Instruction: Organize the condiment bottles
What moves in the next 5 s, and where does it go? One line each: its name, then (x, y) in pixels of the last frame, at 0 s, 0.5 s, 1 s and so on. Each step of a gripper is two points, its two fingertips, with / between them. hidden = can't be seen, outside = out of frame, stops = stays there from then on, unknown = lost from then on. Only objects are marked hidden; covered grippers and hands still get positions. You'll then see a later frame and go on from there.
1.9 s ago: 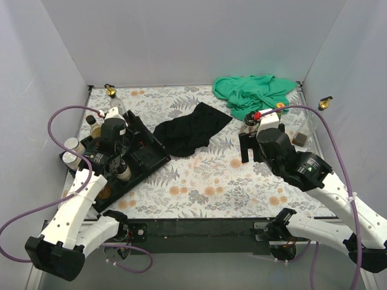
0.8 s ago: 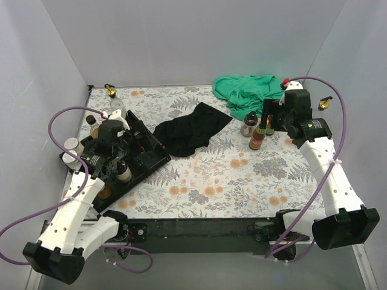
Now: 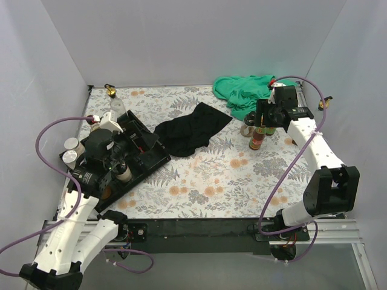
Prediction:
red sauce bottle with yellow cap: (259, 135) (260, 135) (248, 150) (235, 164) (223, 175) (223, 175) (223, 175) (223, 175) (221, 175) (212, 174) (188, 159)
left gripper: (158, 138)/(130, 112) (158, 135)/(130, 112) (161, 136)/(130, 112) (163, 138)/(134, 115) (167, 139)/(141, 119) (190, 143)/(168, 124) (214, 160)/(201, 143) (230, 172)/(224, 159) (226, 172)/(222, 160) (215, 168)/(212, 156) (192, 154)/(186, 142)
right gripper: (258, 125)/(270, 126) (262, 127)/(270, 129) (249, 144)/(258, 145) (235, 160)/(244, 160) (221, 172)/(232, 172) (229, 156)/(252, 166) (244, 153)/(268, 169) (254, 151)/(279, 172) (252, 153)/(276, 174) (250, 155)/(273, 176) (249, 157)/(272, 177)

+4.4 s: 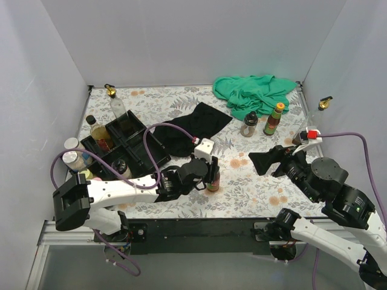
red sauce bottle with yellow cap: (214, 176) (190, 160) (167, 145) (145, 132) (142, 135) (141, 136) (141, 136) (141, 136) (141, 136) hidden hidden
left gripper: (218, 170)/(215, 157) (194, 156)/(189, 144) (171, 141)/(163, 130) (149, 129)/(139, 119) (146, 133)/(136, 124) (144, 125)/(128, 125) (144, 101)/(111, 116) (162, 99)/(135, 96) (193, 122)/(175, 102) (207, 140)/(190, 117) (207, 147)/(190, 126)
right gripper: (250, 155)/(273, 176) (249, 157)/(272, 177) (248, 159)/(271, 178) (246, 160)/(270, 179) (244, 161)/(269, 180) (244, 161)/(268, 180) (244, 161)/(268, 179) (245, 165)/(263, 176) (258, 156)/(271, 159) (287, 129)/(298, 134) (306, 117)/(317, 122)

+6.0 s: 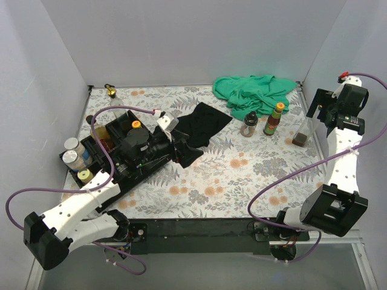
clear glass bottle with gold pourer: (309, 124) (309, 124) (309, 124) (308, 124) (307, 132) (305, 147) (281, 158) (252, 165) (234, 169) (222, 170) (222, 170)
left gripper: (203, 152)/(188, 135) (201, 150)/(186, 134) (200, 149)/(185, 134) (199, 149)/(183, 134) (197, 148)/(180, 133) (192, 140)/(174, 125) (182, 137)/(161, 125) (177, 133)/(152, 122) (179, 134)/(151, 121) (182, 138)/(154, 122) (183, 137)/(154, 121)
right gripper: (308, 116)/(320, 120) (302, 123)/(314, 127) (301, 123)/(312, 126) (302, 124)/(311, 127) (301, 132)/(309, 136) (299, 145)/(308, 150) (278, 157)/(287, 160) (250, 165)/(259, 169) (230, 169)/(241, 178) (217, 173)/(230, 185) (216, 174)/(229, 188)

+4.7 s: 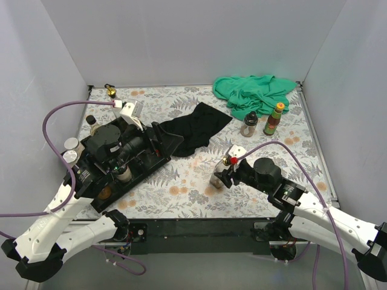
clear glass bottle with gold pourer: (221, 170) (222, 170) (223, 170) (223, 170) (223, 170) (223, 170) (225, 167) (227, 164) hidden hidden hidden
left gripper: (183, 138)/(155, 123) (183, 136)/(154, 120) (188, 134)/(164, 119) (215, 162)/(198, 150) (225, 171)/(214, 160) (231, 173)/(224, 165) (232, 169)/(227, 160) (232, 153)/(222, 145) (216, 108)/(186, 103) (169, 96)/(143, 98) (126, 85)/(103, 93)
right gripper: (216, 174)/(229, 187) (216, 175)/(229, 188) (221, 159)/(236, 177) (245, 133)/(266, 124) (248, 132)/(272, 122) (250, 134)/(275, 126) (253, 137)/(278, 129) (257, 139)/(281, 131) (259, 140)/(283, 132) (256, 140)/(279, 133) (253, 141)/(276, 133)

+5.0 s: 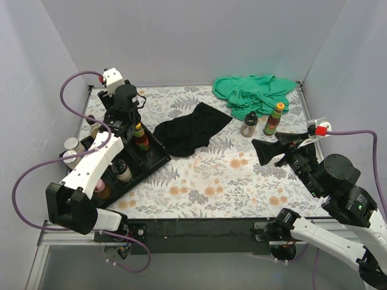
green-labelled sauce bottle with yellow cap: (274, 119) (274, 119) (274, 119) (274, 119) (274, 119) (274, 119) hidden (274, 119) (274, 119) (276, 122) (278, 135)
left gripper: (126, 85)/(103, 93) (121, 90)/(98, 101) (122, 95)/(100, 107) (126, 99)/(104, 112) (130, 97)/(101, 114) (140, 98)/(122, 84) (160, 108)/(137, 90) (165, 117)/(140, 99) (165, 122)/(138, 105) (164, 124)/(137, 108) (162, 122)/(135, 107)
right gripper: (253, 141)/(276, 133) (250, 141)/(273, 133) (248, 142)/(271, 134) (247, 143)/(270, 135) (247, 145)/(270, 136) (246, 161)/(263, 161) (252, 143)/(266, 145) (268, 121)/(280, 124) (276, 110)/(286, 113) (277, 112)/(287, 114) (279, 125)/(288, 127)

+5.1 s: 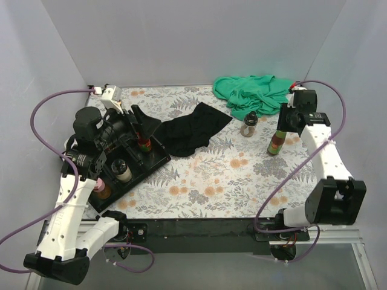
green-labelled sauce bottle with yellow cap: (279, 140) (234, 156) (216, 167) (212, 170) (212, 170) (212, 170) (214, 170) (218, 172) hidden hidden hidden
left gripper: (161, 121)/(134, 106) (159, 119)/(130, 103) (158, 122)/(130, 106) (160, 122)/(134, 105) (201, 151)/(191, 127) (218, 165)/(217, 141) (218, 166)/(221, 147) (216, 164)/(218, 149) (198, 152)/(187, 146) (159, 130)/(145, 128) (152, 130)/(137, 127)
right gripper: (279, 129)/(288, 131) (234, 151)/(242, 153) (213, 164)/(222, 167) (216, 168)/(229, 167) (235, 162)/(251, 164) (248, 147)/(265, 163) (252, 140)/(269, 164) (250, 141)/(267, 165) stops

